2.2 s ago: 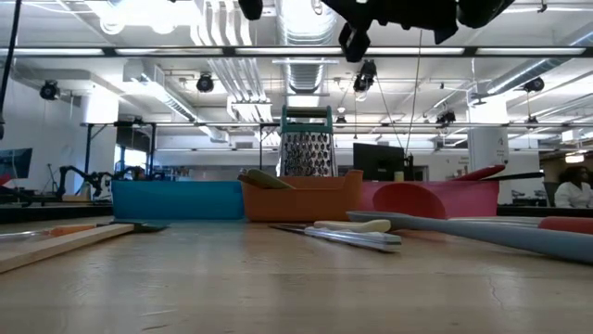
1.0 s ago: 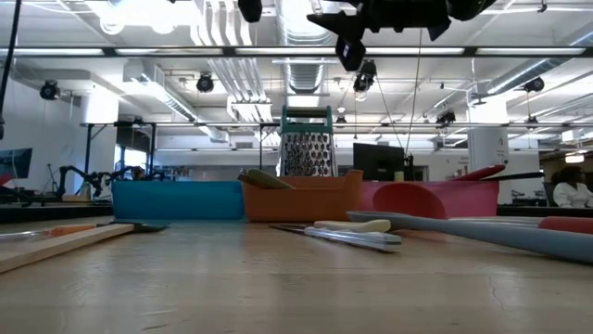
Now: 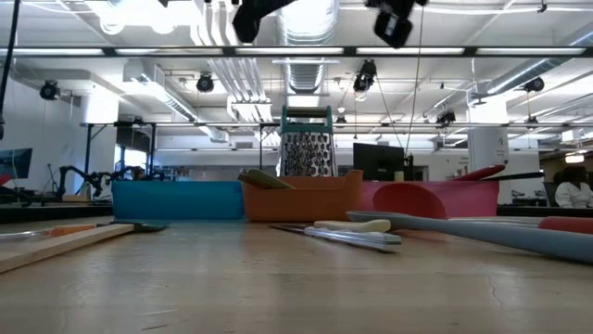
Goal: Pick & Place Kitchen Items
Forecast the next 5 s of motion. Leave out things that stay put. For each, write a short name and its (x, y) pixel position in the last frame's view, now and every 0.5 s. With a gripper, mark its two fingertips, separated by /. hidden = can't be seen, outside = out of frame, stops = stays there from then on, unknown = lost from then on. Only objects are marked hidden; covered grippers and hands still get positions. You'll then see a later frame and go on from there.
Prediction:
yellow brush with clear handle: hidden (376, 45) (371, 48) (368, 47) (365, 46) (358, 42) (284, 65) (224, 100) (200, 154) (209, 186) hidden
robot's left gripper: outside (286, 19)/outside (316, 34)/(320, 17) (331, 44)/(334, 26) (338, 36)/(340, 25) (333, 32)/(333, 30) (267, 54)/(268, 53) (215, 75)/(216, 74) (188, 138)/(189, 137) (198, 174)/(199, 173) (185, 195)/(187, 195)
robot's right gripper: (365, 2)/(365, 2) (413, 61)/(413, 61) (404, 68)/(404, 68) (400, 67)/(400, 67) (396, 65)/(396, 65) (394, 64)/(394, 65) (397, 53)/(396, 61) (409, 65)/(408, 72) (408, 66)/(407, 71) stops

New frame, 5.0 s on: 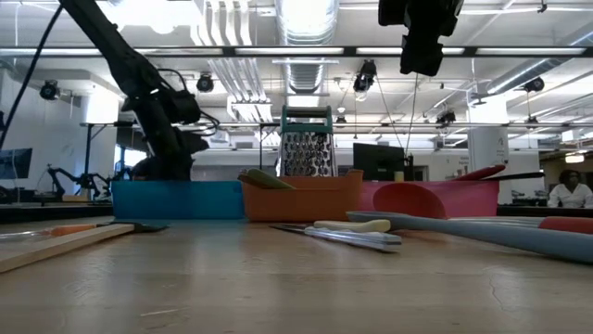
gray silicone spoon: (482, 233) (482, 233) (482, 233) (482, 233) (482, 233) (482, 233) (482, 233) (481, 233) (481, 233) (479, 213) (463, 141)
robot's left gripper: (185, 195)/(187, 195) (175, 193)/(186, 190) (191, 143)/(204, 135) (197, 68)/(209, 56) (206, 32)/(219, 18) (203, 26)/(216, 14) (187, 21)/(197, 12) (188, 21)/(197, 13) (188, 22)/(197, 14) (188, 22)/(197, 15) (190, 25)/(198, 18)
robot's right gripper: (404, 64)/(403, 71) (404, 64)/(403, 70) (402, 64)/(402, 69) (417, 47)/(417, 50) (427, 44)/(427, 47) (408, 62)/(409, 64) (415, 104)/(418, 106) (402, 154)/(422, 162) (426, 239)/(445, 238) (440, 244)/(443, 244) (410, 140)/(413, 141)

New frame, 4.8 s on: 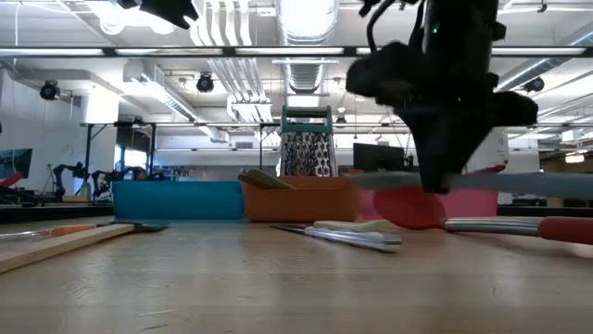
gray silicone spoon: (475, 183) (446, 79) (441, 103) (436, 127) (433, 150) (438, 170) (440, 180) stops
robot's left gripper: (188, 23)/(197, 16) (191, 27)/(200, 21) (193, 25)/(203, 19) (200, 16)/(211, 8) (200, 16)/(211, 7) (200, 16)/(211, 7) (200, 15)/(211, 7) (200, 15)/(211, 7) (202, 16)/(212, 7) (188, 33)/(198, 24) (183, 37)/(192, 29)
robot's right gripper: (434, 193)/(437, 194) (410, 81)/(412, 83) (421, 85)/(422, 85) (421, 122)/(422, 122) (419, 159)/(420, 159) (425, 185)/(425, 185) (415, 173)/(420, 174) (401, 111)/(410, 117) (388, 24)/(394, 34) outside (344, 4)/(348, 11)

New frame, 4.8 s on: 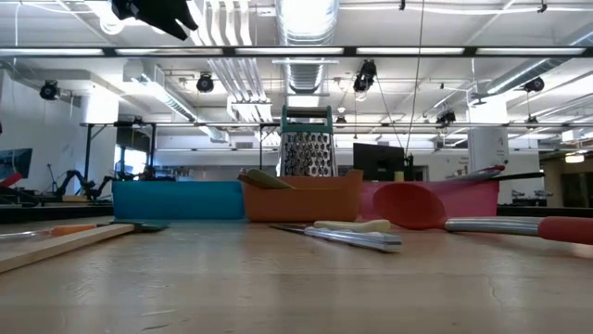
knife with white riveted handle: (341, 237) (341, 237) (341, 237) (341, 237) (341, 237) (320, 237) (236, 239) stops
robot's left gripper: (186, 35)/(195, 26) (192, 54)/(203, 42) (259, 92)/(248, 79) (337, 99)/(313, 92) (373, 166)/(355, 161) (329, 225)/(302, 221) (267, 232)/(248, 221) (265, 130)/(284, 117) (234, 159)/(260, 149) (214, 208)/(255, 191) (185, 289)/(217, 289)
robot's right gripper: outside (372, 36)/(376, 40) (446, 42)/(449, 43) (469, 19)/(472, 21) (489, 20)/(491, 23) (494, 35)/(496, 36) (494, 35)/(496, 37) (494, 36)/(496, 38) (492, 36)/(495, 38) (493, 36)/(495, 38) (497, 32)/(499, 34)

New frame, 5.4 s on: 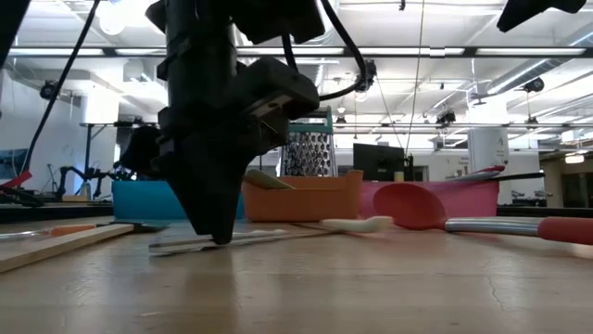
knife with white riveted handle: (235, 239) (217, 177) (213, 147) (213, 125) (237, 135) (263, 157) (272, 174) (280, 181) stops
knife with cream handle: (345, 225) (366, 200) (381, 210) (395, 229) stops
robot's left gripper: (191, 294)/(196, 295) (190, 185)/(193, 185) (168, 117)/(169, 116) (182, 120)/(183, 119) (205, 125)/(205, 125) (242, 149)/(242, 149) (240, 165)/(240, 165) (239, 166)/(241, 165) (253, 125)/(260, 121) (224, 67)/(237, 63) (176, 96)/(196, 91)
robot's right gripper: (500, 28)/(502, 30) (507, 21)/(508, 24) (505, 20)/(507, 22) (500, 21)/(502, 23) (499, 22)/(501, 24) (500, 22)/(502, 24) (499, 22)/(501, 24) (499, 22)/(501, 24) (499, 22)/(501, 24) (498, 21)/(500, 23) outside

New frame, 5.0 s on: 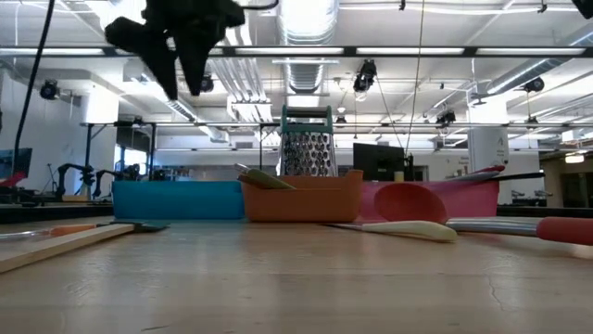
spatula with wooden handle: (79, 240) (79, 240) (79, 240) (79, 240) (81, 239) (89, 222) (100, 168) (117, 112) (144, 99) (171, 95) (198, 98)
robot's left gripper: (176, 96)/(196, 91) (143, 150)/(167, 146) (100, 191)/(130, 187) (105, 230)/(137, 225) (106, 251)/(123, 251) (128, 231)/(139, 230) (152, 167)/(160, 165) (181, 92)/(186, 90) (174, 90)/(176, 90) (199, 92)/(202, 92) (215, 89)/(218, 88)
robot's right gripper: outside (554, 34)/(554, 34) (555, 40)/(555, 40) (555, 39)/(555, 39) (555, 39)/(555, 39) (555, 39)/(555, 39) (555, 39)/(555, 39) (555, 39)/(555, 39) (555, 39)/(555, 39) (555, 39)/(555, 39) (548, 41)/(548, 41)

